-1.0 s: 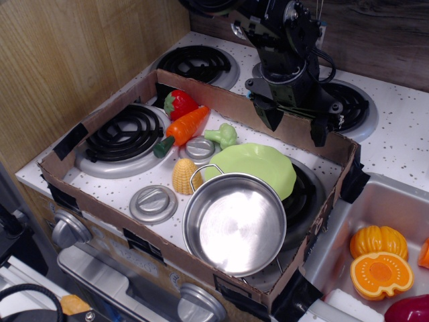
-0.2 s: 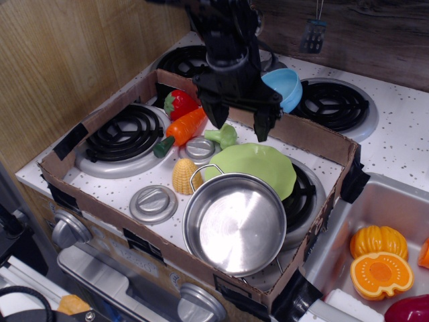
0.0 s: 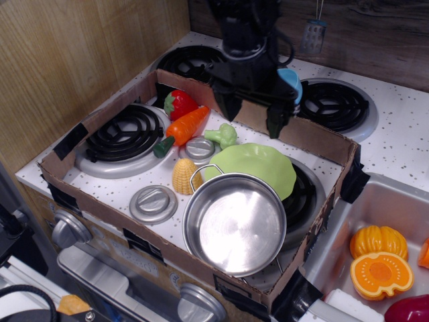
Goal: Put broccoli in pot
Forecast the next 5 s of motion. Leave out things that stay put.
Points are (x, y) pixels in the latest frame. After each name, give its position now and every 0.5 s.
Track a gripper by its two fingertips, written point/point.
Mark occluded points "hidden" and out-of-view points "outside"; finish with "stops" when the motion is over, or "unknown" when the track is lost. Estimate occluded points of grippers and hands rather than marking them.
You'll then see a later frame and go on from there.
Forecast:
green toy broccoli: (223, 136) (223, 136) (223, 136) (223, 136) (222, 136) (222, 136) (222, 135) (229, 92) (253, 67) (236, 113) (223, 165)
black robot gripper: (230, 121)/(273, 138) (213, 124)/(255, 138) (202, 117)/(244, 125) (197, 121)/(242, 126) (192, 136)/(237, 140) (196, 138)/(238, 141) (200, 139)/(238, 142) (204, 93)/(248, 101) (223, 68)/(275, 80) (203, 116)/(260, 126) (191, 170)/(247, 176)

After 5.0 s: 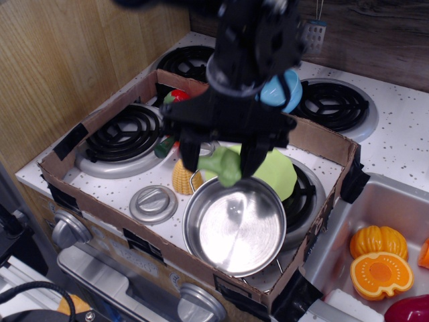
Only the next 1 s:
green toy broccoli: (223, 165) (223, 199) (221, 253)
black robot gripper: (191, 170)/(247, 176) (192, 194)/(248, 195) (188, 179)/(252, 183)

